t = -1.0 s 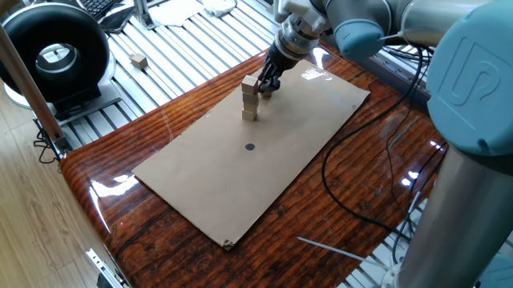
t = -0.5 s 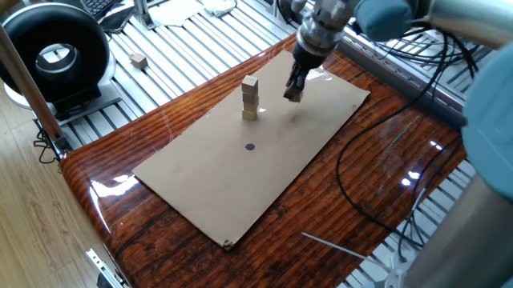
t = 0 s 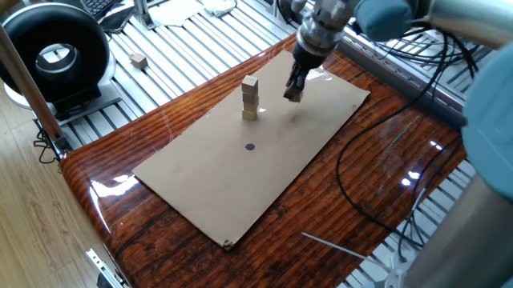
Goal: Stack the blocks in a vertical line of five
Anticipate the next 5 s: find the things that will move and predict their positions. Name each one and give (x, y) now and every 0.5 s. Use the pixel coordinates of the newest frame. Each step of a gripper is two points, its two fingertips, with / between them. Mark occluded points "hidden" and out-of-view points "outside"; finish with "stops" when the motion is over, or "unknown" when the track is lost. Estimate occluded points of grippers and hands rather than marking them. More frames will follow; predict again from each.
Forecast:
small wooden cube: (295, 94) (295, 94) (292, 82) (292, 82) (284, 69) (254, 70) (254, 70) (250, 69) (246, 68) (247, 70) (248, 72)
gripper: (286, 96)/(287, 90) (285, 90)/(287, 86) (282, 81)/(284, 77) (281, 71)/(283, 67) (265, 67)/(267, 63) (255, 68)/(257, 65) (244, 69)/(247, 65) (236, 65)/(238, 62) stops

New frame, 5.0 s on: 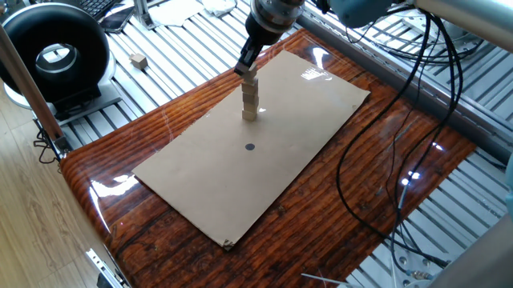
gripper: (240, 70)/(242, 67) (241, 72)/(243, 68) (241, 73)/(243, 69) (241, 74)/(243, 70) (242, 74)/(244, 70) (241, 76)/(245, 68) (239, 80)/(245, 68) (239, 79)/(245, 68) (240, 78)/(246, 67) (237, 84)/(250, 59) (249, 75)/(255, 60)

